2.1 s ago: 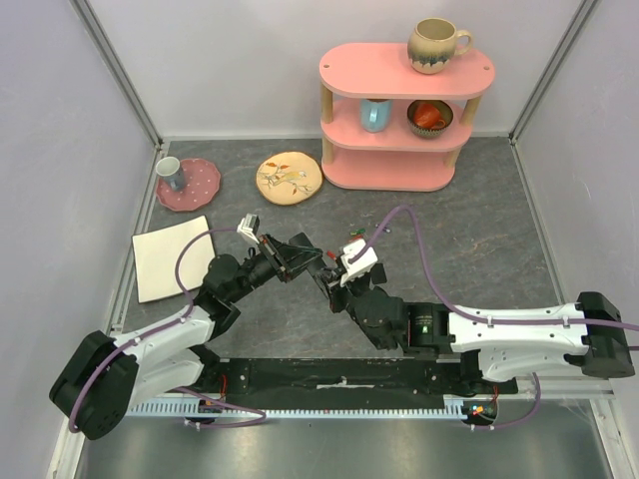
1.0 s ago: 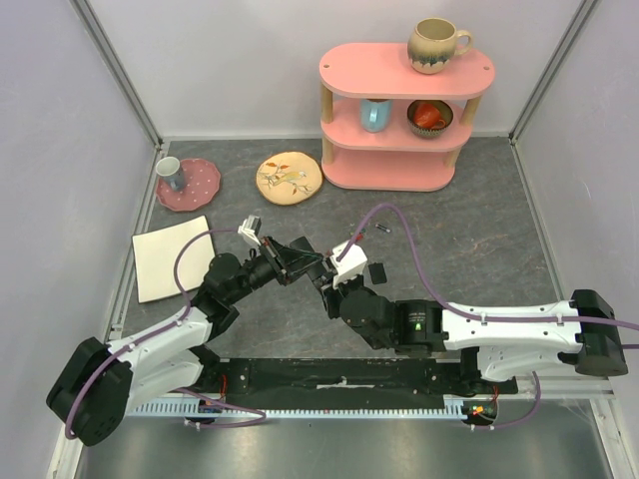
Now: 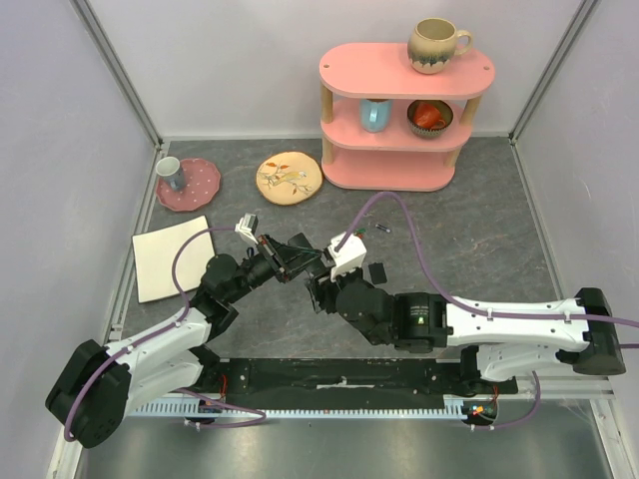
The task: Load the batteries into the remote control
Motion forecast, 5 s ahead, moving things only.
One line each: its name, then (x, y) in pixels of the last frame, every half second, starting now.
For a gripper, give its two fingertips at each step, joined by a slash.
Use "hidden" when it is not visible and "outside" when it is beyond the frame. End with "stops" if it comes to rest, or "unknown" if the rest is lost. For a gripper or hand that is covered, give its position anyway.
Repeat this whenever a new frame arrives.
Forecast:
robot's right gripper: (306, 278)/(327, 267) (335, 248)/(364, 244) (319, 274)/(343, 273) (316, 274)/(337, 275) (314, 272)/(334, 274) (316, 274)/(334, 277) (314, 276)/(333, 279) (317, 267)/(335, 271) (317, 263)/(332, 270) (313, 268)/(328, 276) (312, 269)/(325, 277)

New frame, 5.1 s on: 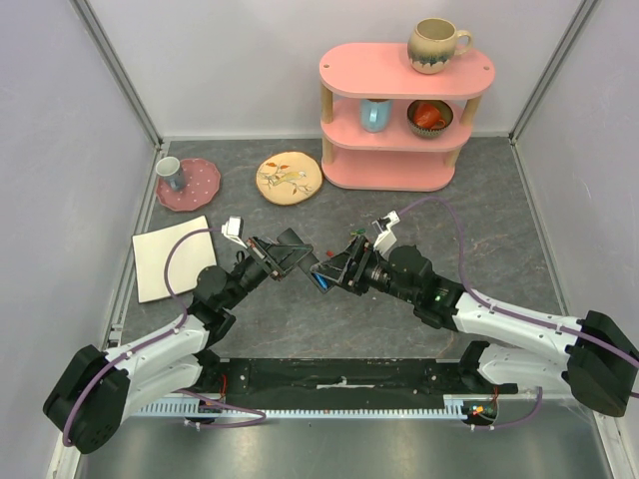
black remote control: (307, 261) (306, 260) (306, 260) (306, 259) (306, 258) (306, 259) (309, 266) (311, 271) (311, 274) (302, 286) (292, 301)
blue battery: (321, 280) (321, 280) (321, 280) (321, 280) hidden (321, 279) (321, 286) (321, 292) (320, 296) (311, 308) (301, 323)
robot's left gripper: (310, 245)/(310, 245) (310, 245)/(310, 244) (310, 245)/(310, 244) (310, 243)/(310, 243) (311, 243)/(311, 243) (311, 243)/(311, 243) (313, 250)/(313, 250) (319, 259)/(319, 259) (320, 260)/(320, 260) (308, 277)/(308, 277) (297, 286)/(297, 286)
robot's right gripper: (312, 269)/(325, 277) (311, 271)/(323, 278) (310, 272)/(322, 279) (310, 273)/(322, 281) (311, 274)/(319, 280) (309, 274)/(327, 279) (324, 260)/(345, 249) (322, 293)/(337, 282) (318, 293)/(334, 282) (350, 229)/(378, 223) (383, 230)/(405, 227)

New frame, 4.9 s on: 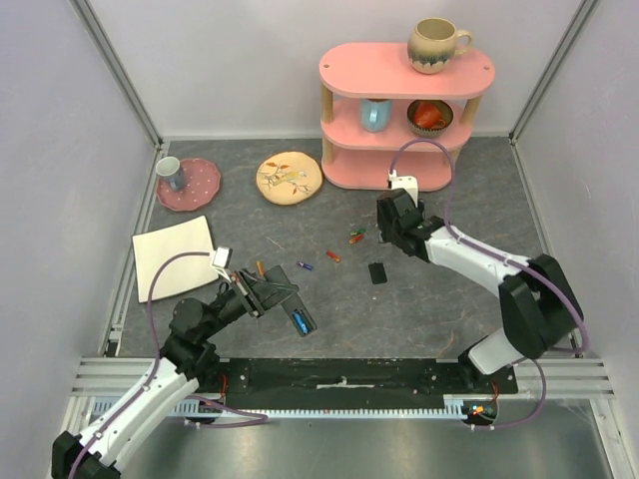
robot's right gripper: (388, 231)/(410, 229) (376, 227)/(396, 224) (379, 228)/(390, 226) (379, 227)/(382, 227) (382, 244)/(383, 244) (360, 263)/(360, 262) (358, 258)/(358, 257) (356, 262)/(363, 256) (357, 263)/(363, 259) (357, 265)/(361, 262) (356, 267)/(360, 265)

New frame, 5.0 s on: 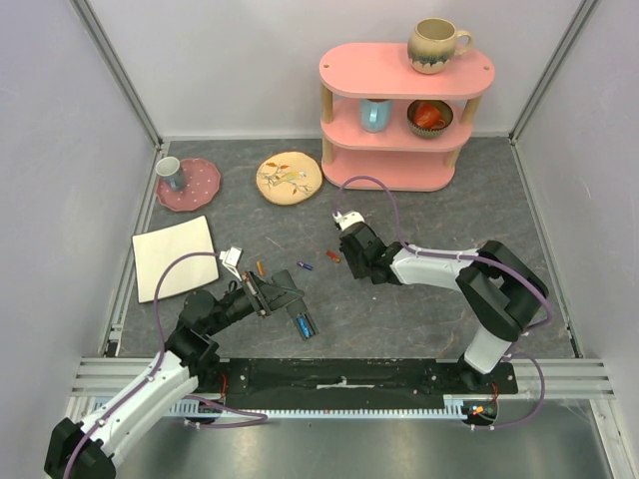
black remote control: (295, 304) (298, 299) (307, 281) (307, 272) (307, 268) (305, 271) stops
blue battery: (304, 327) (307, 321) (316, 302) (318, 292) stops
dark blue battery: hidden hidden (341, 269) (330, 281) (323, 287) stops
robot's left gripper: (302, 291)/(302, 291) (305, 290)/(305, 289) (314, 264)/(314, 264) (316, 254)/(316, 254) (314, 254)/(314, 254) (313, 257)/(314, 257) stops
robot's right gripper: (355, 267)/(361, 265) (367, 272)/(367, 272) (348, 276)/(348, 276) (336, 296)/(336, 296) (333, 292)/(333, 292) (330, 292)/(330, 292) (326, 294)/(326, 294) (325, 291)/(325, 291) (326, 289)/(326, 289) (326, 289)/(329, 287) (326, 290)/(331, 286)

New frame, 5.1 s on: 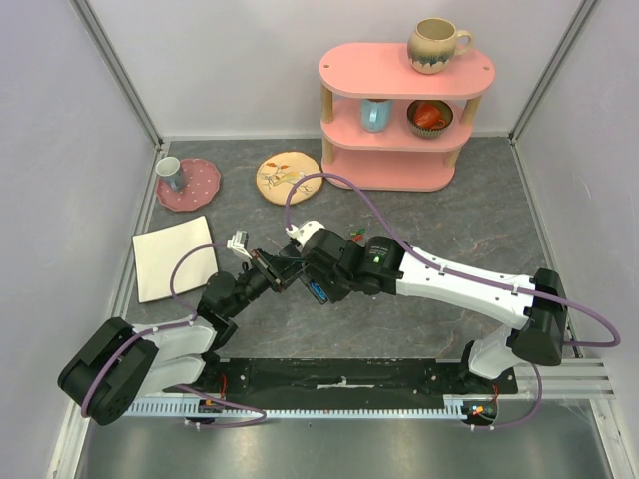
black remote control: (304, 273) (306, 273) (308, 273) (311, 274) (316, 274) (321, 274) stops
blue battery: (316, 291) (319, 292) (320, 292) (322, 293) (325, 294) stops
dark blue battery: (321, 289) (323, 290) (324, 290) (326, 290) (329, 291) stops
robot's left gripper: (311, 260)/(311, 260) (313, 259)/(313, 258) (314, 259)/(314, 259) (316, 261)/(316, 260) (321, 259)/(321, 259) (331, 265)/(331, 264) (333, 261)/(332, 260) stops
robot's right gripper: (326, 290)/(331, 286) (327, 289)/(333, 284) (326, 289)/(333, 283) (324, 267)/(334, 260) (341, 266)/(365, 253) (338, 287)/(355, 272) (336, 293)/(350, 279) (335, 300)/(347, 287) stops

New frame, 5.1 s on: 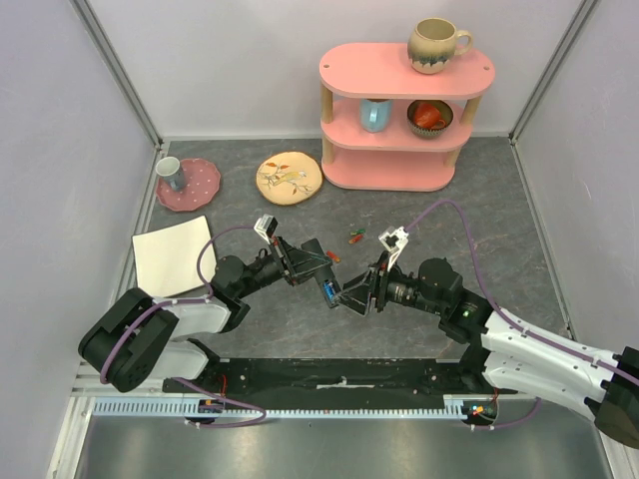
robot's right gripper: (333, 296)/(344, 285) (333, 291)/(344, 281) (332, 291)/(341, 282) (329, 289)/(338, 281) (325, 294)/(332, 290) (325, 293)/(330, 290) (326, 293)/(328, 291) (325, 292)/(334, 289) (328, 298)/(334, 295) (327, 298)/(331, 296) (330, 293)/(340, 287)

